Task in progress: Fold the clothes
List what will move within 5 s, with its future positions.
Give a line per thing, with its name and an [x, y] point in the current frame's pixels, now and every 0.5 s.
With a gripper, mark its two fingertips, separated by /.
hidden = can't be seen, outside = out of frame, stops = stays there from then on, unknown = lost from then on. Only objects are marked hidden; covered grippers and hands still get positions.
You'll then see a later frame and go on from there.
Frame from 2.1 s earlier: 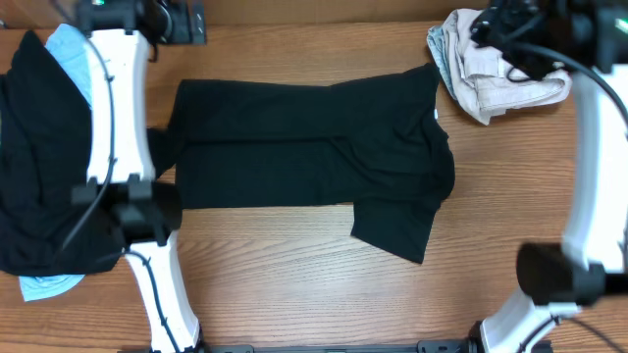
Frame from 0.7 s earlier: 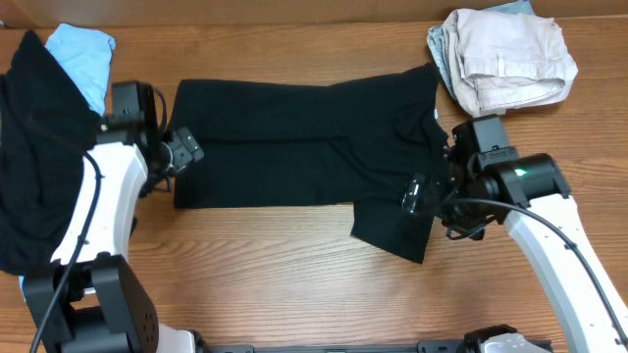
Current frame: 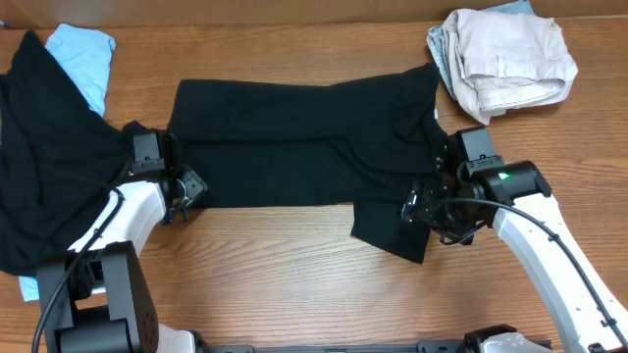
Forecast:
black t-shirt: [329, 149] [329, 149] [328, 151] [327, 154] [327, 156] [323, 145] [320, 131] [319, 126] stops
robot's left gripper: [171, 207]/[194, 187] [177, 202]/[186, 194] [183, 204]/[183, 204] [183, 204]/[183, 204] [185, 215]/[185, 215] [167, 177]/[169, 176] [160, 150]/[161, 150] [164, 134]/[164, 134] [170, 123]/[172, 122] [149, 135]/[189, 116] [132, 118]/[179, 104]
robot's right gripper: [400, 215]/[437, 230] [400, 215]/[437, 230] [405, 228]/[430, 240] [409, 256]/[427, 266] [419, 261]/[419, 261] [448, 209]/[448, 209] [443, 134]/[443, 134] [432, 87]/[432, 87] [412, 84]/[413, 85] [406, 97]/[444, 113] [411, 136]/[439, 142]

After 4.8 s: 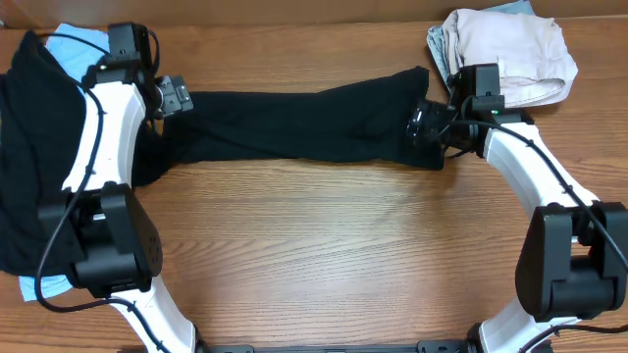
black t-shirt: [318, 124] [318, 125] [346, 146] [349, 149] [349, 149] [349, 151] [349, 154] [309, 153] [328, 154] [340, 154] [341, 154]
robot's left gripper: [134, 118]/[179, 103] [132, 119]/[179, 107] [132, 120]/[180, 111] [154, 129]/[199, 120] [185, 140]/[224, 136] [203, 144]/[232, 142] [221, 162]/[222, 162] [177, 124]/[177, 124] [238, 122]/[238, 122] [286, 132]/[291, 133] [303, 124]/[325, 130]
robot's right gripper: [408, 120]/[448, 132] [427, 159]/[427, 159] [476, 190]/[476, 190] [459, 166]/[497, 186] [460, 158]/[498, 177] [464, 156]/[494, 173] [468, 150]/[486, 161] [459, 151]/[476, 162] stops

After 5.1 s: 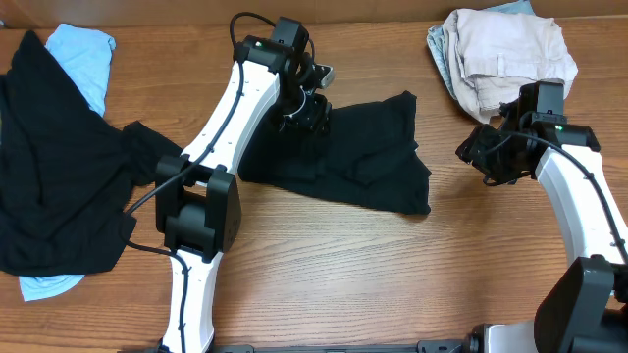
black t-shirt: [341, 154] [341, 154] [337, 152] [346, 150] [381, 147] [354, 142] [322, 144] [319, 145] [319, 145] [319, 145] [316, 152]
robot's left gripper: [308, 125]/[330, 130] [263, 123]/[293, 131] [236, 116]/[269, 123] [235, 115]/[269, 121] [200, 117]/[234, 119] [178, 116]/[216, 115] [177, 112]/[217, 112] [178, 108]/[217, 107] stops
robot's right gripper: [458, 152]/[476, 164] [441, 149]/[464, 161] [393, 149]/[412, 164] [383, 143]/[387, 147] [443, 145]/[444, 148] [368, 112]/[372, 113] [281, 157]/[302, 153] [249, 127]/[285, 117] [339, 123]/[378, 126] [339, 158]/[339, 158] [279, 185]/[282, 185]

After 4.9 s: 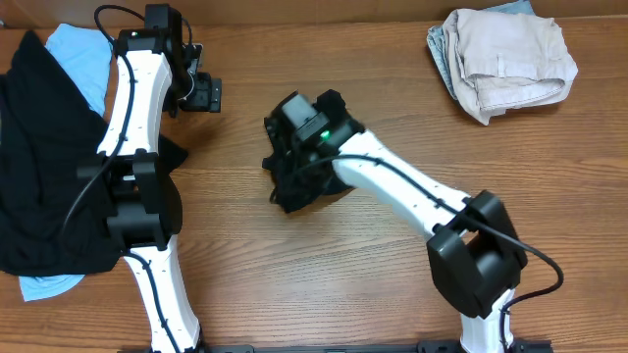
black t-shirt: [316, 152] [316, 152] [316, 152] [313, 148] [313, 148] [313, 148] [314, 150] [314, 150] [356, 140] [365, 136] [365, 136]
robot's left gripper: [178, 107]/[218, 107] [178, 107]/[218, 106] [177, 105]/[219, 105] [176, 104]/[219, 103] [176, 103]/[219, 103] [177, 104]/[219, 103] [177, 104]/[219, 103] [176, 104]/[220, 103] [178, 100]/[221, 99] [182, 97]/[225, 95] [179, 96]/[221, 94]
robot's right gripper: [278, 186]/[282, 185] [330, 121]/[334, 122] [345, 131]/[346, 131] [279, 100]/[283, 100] [329, 127]/[346, 130] [323, 168]/[346, 176] [353, 155]/[376, 168] [361, 164]/[372, 169] [408, 135]/[413, 137] [379, 89]/[406, 99] [333, 139]/[371, 125]

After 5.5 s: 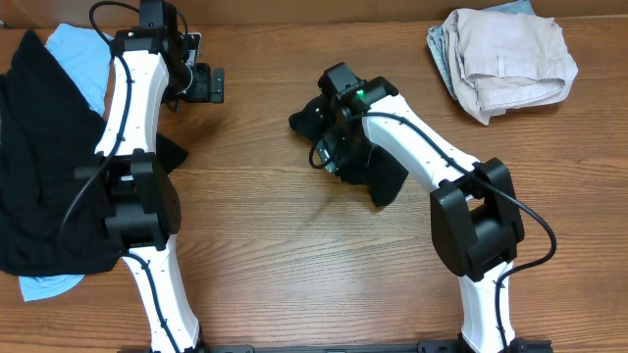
black t-shirt: [365, 136] [365, 136] [369, 134] [364, 98] [444, 62] [545, 24] [515, 37] [510, 43] [509, 43] [508, 49] [507, 48]
robot's right gripper: [330, 164]/[367, 146] [343, 164]/[371, 142] [358, 151]/[367, 145] [368, 110]/[369, 110] [452, 28]/[454, 28] outside [522, 26]/[530, 26] [455, 9]/[503, 12] outside [460, 52]/[498, 66] [520, 2]/[559, 27]

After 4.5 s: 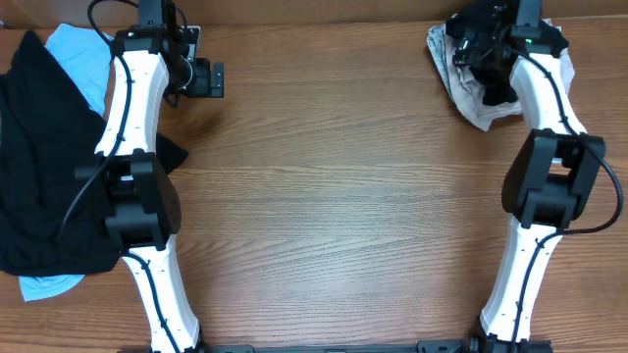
robot's left gripper: [178, 89]/[222, 87] [178, 88]/[222, 86] [178, 88]/[222, 86] [178, 88]/[222, 86] [178, 88]/[222, 86] [179, 88]/[222, 86] [179, 88]/[222, 86] [179, 88]/[222, 86] [179, 88]/[222, 86] [179, 88]/[222, 86] [175, 67]/[222, 67]
robot's right gripper: [460, 52]/[498, 66] [520, 2]/[559, 27] outside outside outside [510, 105]/[568, 117] [467, 183]/[514, 187] [461, 196]/[506, 200] stops

